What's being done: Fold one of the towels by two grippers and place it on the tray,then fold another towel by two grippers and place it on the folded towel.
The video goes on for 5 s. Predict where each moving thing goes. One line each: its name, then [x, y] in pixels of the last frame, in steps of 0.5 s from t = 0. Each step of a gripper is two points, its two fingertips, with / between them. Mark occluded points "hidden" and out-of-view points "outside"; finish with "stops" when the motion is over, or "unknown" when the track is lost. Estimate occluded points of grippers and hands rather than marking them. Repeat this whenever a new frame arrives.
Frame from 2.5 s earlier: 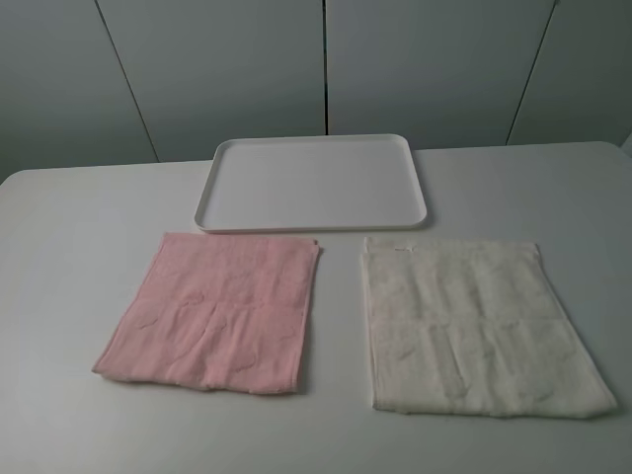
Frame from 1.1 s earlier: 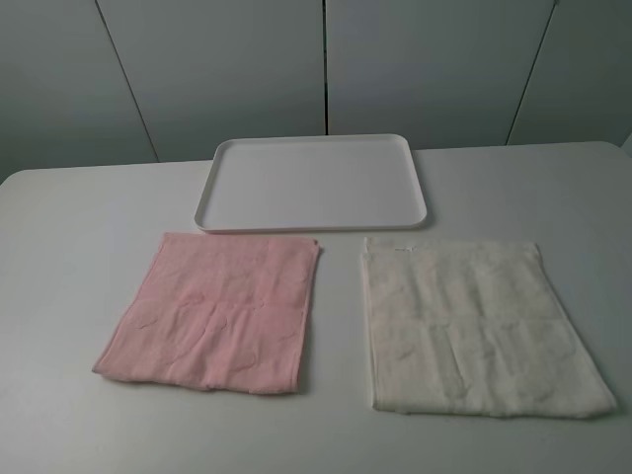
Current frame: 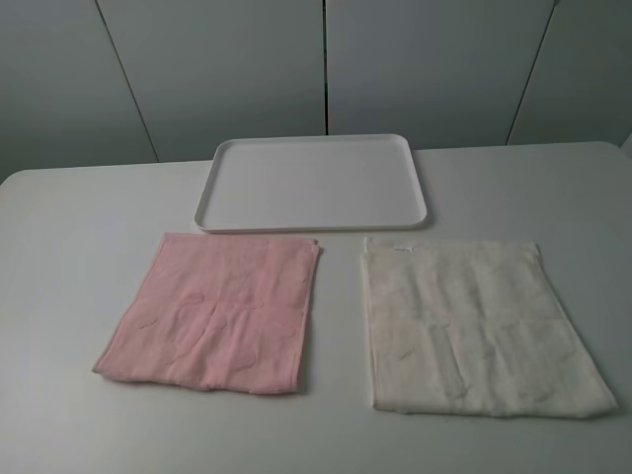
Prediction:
left gripper: outside outside [11, 111]/[15, 94] [194, 209]/[199, 183] [346, 307]/[350, 275] [387, 394]/[386, 361] [393, 434]/[390, 390] [394, 438]/[390, 393] [393, 436]/[389, 392] stops
right gripper: outside outside [584, 107]/[581, 87] [573, 107]/[570, 89] [568, 110]/[563, 92] [573, 122]/[567, 102] [572, 136]/[566, 118] [574, 142]/[567, 122] outside outside outside

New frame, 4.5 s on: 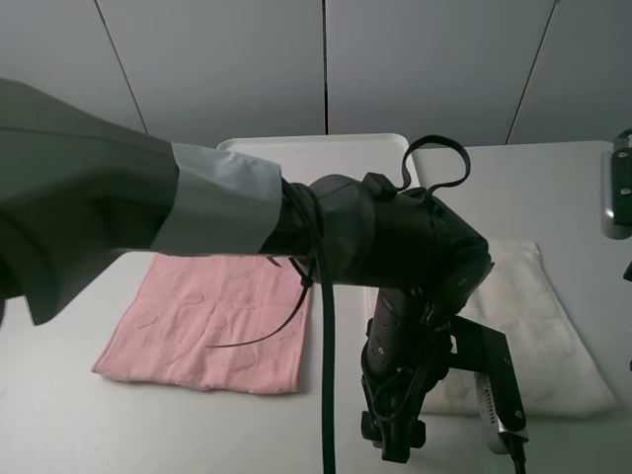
cream towel: [476, 328] [476, 328] [476, 328] [476, 328] [476, 327] [478, 330] [479, 332] [479, 332] [480, 331] [476, 319] [470, 299]
left gripper: [391, 434]/[387, 390] [391, 434]/[387, 390] [391, 433]/[387, 390] [390, 433]/[387, 390] [389, 432]/[386, 389] [389, 432]/[386, 389] [390, 430]/[387, 389] [392, 417]/[390, 392] [395, 400]/[394, 393] [397, 377]/[396, 371] [393, 334]/[392, 328]
right gripper: outside outside outside [630, 435]/[626, 392] [626, 435]/[618, 394] [611, 431]/[605, 398] [594, 417]/[592, 401] [588, 408]/[587, 401] [586, 406]/[584, 398] [580, 381]/[577, 371] [576, 334]/[574, 323]

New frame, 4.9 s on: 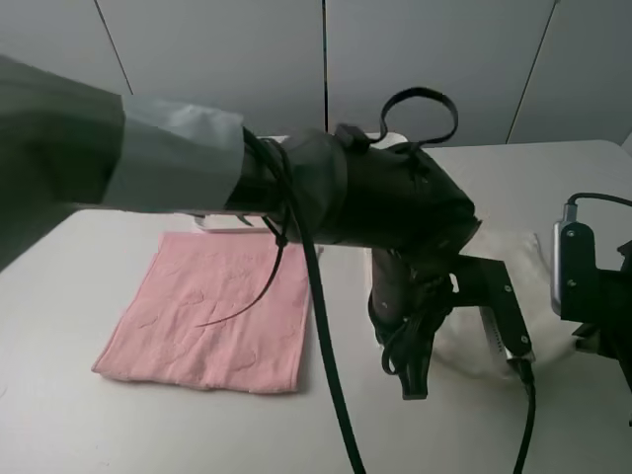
cream towel: [470, 303] [468, 275] [458, 264] [457, 260] [458, 268] stops
left gripper: [395, 347]/[394, 341] [382, 270]/[381, 264] [370, 232]/[370, 226] [371, 235]/[371, 229] [375, 239]/[362, 223] [370, 235]/[324, 213] [371, 253]/[317, 238] [372, 269]/[316, 256] [371, 276]/[316, 264] stops
right gripper: [577, 347]/[575, 336] [571, 265]/[569, 259] [555, 250]/[553, 244] [541, 241]/[538, 234] [526, 248]/[511, 229] [517, 213]/[545, 207] [525, 226]/[596, 227] [520, 256]/[598, 257] [525, 265]/[603, 263] [528, 271]/[603, 266] [527, 282]/[601, 277]

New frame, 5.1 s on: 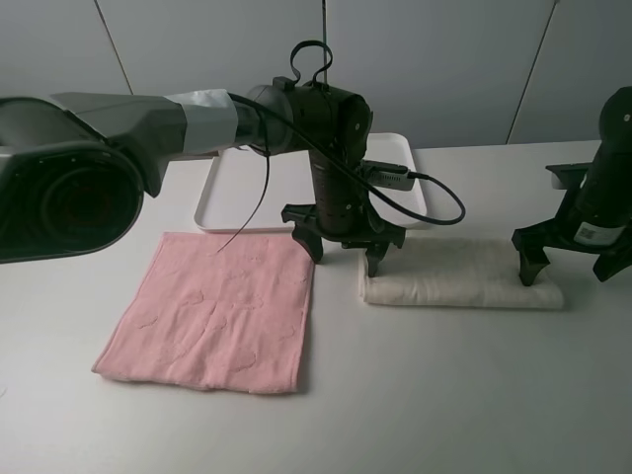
cream towel: [458, 271] [461, 271] [461, 271] [461, 271] [460, 271] [457, 270] [433, 266] [417, 266] [409, 266] [403, 265] [396, 265]
left gripper: [371, 276]/[317, 264] [372, 277]/[319, 264] [373, 277]/[320, 263] [373, 277]/[320, 262] [373, 277]/[320, 262] [372, 277]/[320, 262] [370, 277]/[319, 261] [368, 276]/[316, 259] [369, 263]/[318, 250] [373, 250]/[321, 241] [370, 198]/[319, 197]
right gripper: [526, 285]/[600, 280] [529, 284]/[575, 284] [529, 284]/[568, 285] [528, 283]/[552, 280] [529, 283]/[539, 278] [527, 271]/[536, 266] [475, 237]/[491, 234] [434, 238]/[448, 240] [417, 240]/[431, 245] [405, 236]/[421, 243] [386, 219]/[400, 235]

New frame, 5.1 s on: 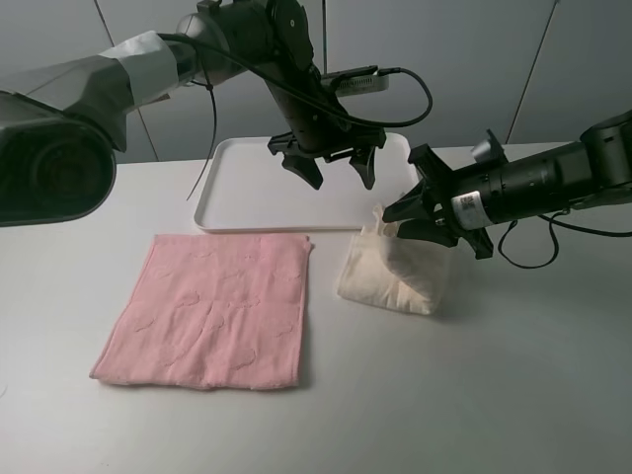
cream towel: [395, 266] [396, 267] [396, 267] [396, 267] [394, 262] [390, 251] [366, 189] [331, 102] [301, 125] [312, 170] [313, 177]
left gripper: [369, 189]/[318, 190] [348, 179]/[298, 182] [350, 181]/[300, 183] [349, 181]/[300, 182] [349, 175]/[301, 177] [349, 160]/[302, 165] [298, 148]/[252, 151] [221, 138]/[176, 138] [197, 140]/[153, 141] [199, 139]/[155, 140] [185, 162]/[146, 155]
right gripper: [383, 216]/[397, 234] [396, 195]/[417, 219] [433, 210]/[467, 245] [422, 244]/[459, 276] [408, 247]/[437, 272] [406, 239]/[422, 250] [383, 175]/[393, 182] [345, 84]/[355, 93] [317, 113]/[326, 123] [319, 154]/[338, 171] [317, 157]/[345, 185]

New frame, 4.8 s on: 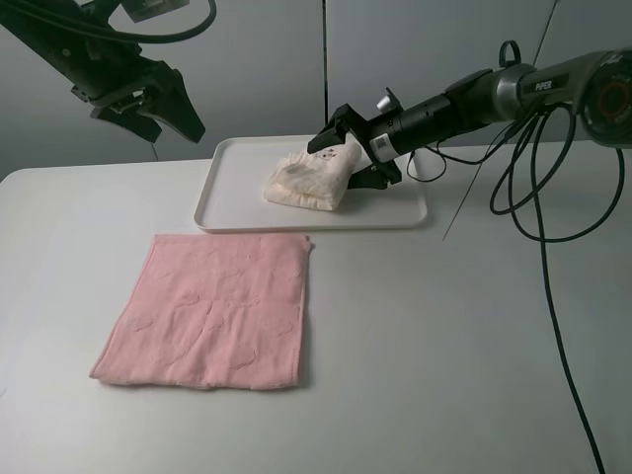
left gripper: [199, 139]/[155, 140] [164, 197]/[133, 178] [129, 255]/[111, 216] [96, 315]/[90, 259] [72, 384]/[69, 321] [98, 395]/[101, 354] [109, 413]/[115, 367] [109, 413]/[115, 367] [110, 413]/[115, 367] [110, 413]/[115, 367] [113, 388]/[116, 363]
right gripper: [307, 149]/[343, 184] [331, 170]/[350, 188] [354, 190]/[357, 191] [359, 231]/[351, 216] [290, 354]/[294, 326] [290, 397]/[294, 361] [293, 409]/[296, 368] [293, 415]/[295, 373] [299, 413]/[299, 370] [294, 392]/[295, 374] [292, 383]/[293, 376]

